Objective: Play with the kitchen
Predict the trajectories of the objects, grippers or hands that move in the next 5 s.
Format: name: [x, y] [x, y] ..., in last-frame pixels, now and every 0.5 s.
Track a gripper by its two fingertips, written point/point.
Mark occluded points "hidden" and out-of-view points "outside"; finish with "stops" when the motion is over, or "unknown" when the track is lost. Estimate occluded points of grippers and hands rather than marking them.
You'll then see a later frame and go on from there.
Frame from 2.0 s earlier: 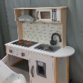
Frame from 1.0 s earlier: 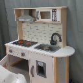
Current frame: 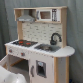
white oven door with window: [2, 72] [2, 72] [2, 72] [3, 72] [6, 73] [13, 73] [17, 72] [19, 71] stops
robot gripper: outside outside outside outside [5, 68]/[6, 77] [14, 66]/[14, 74] [20, 63]/[20, 71] [21, 62]/[22, 69] [18, 61]/[19, 69] [16, 61]/[17, 70] [11, 61]/[13, 69]

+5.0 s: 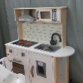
robot gripper: [11, 61]/[13, 69] [7, 57]/[10, 66] [6, 54]/[10, 62] [7, 52]/[11, 59] [8, 51]/[11, 59] [9, 51]/[12, 58] [9, 50]/[12, 57] [9, 48]/[12, 55] [9, 48]/[13, 55] [9, 48]/[12, 56] [9, 49]/[12, 55]

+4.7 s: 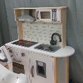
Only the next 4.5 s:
robot gripper: [9, 49]/[12, 56] [9, 49]/[12, 54] [10, 50]/[11, 53] [10, 50]/[11, 52] [10, 50]/[11, 52] [10, 50]/[11, 52] stops

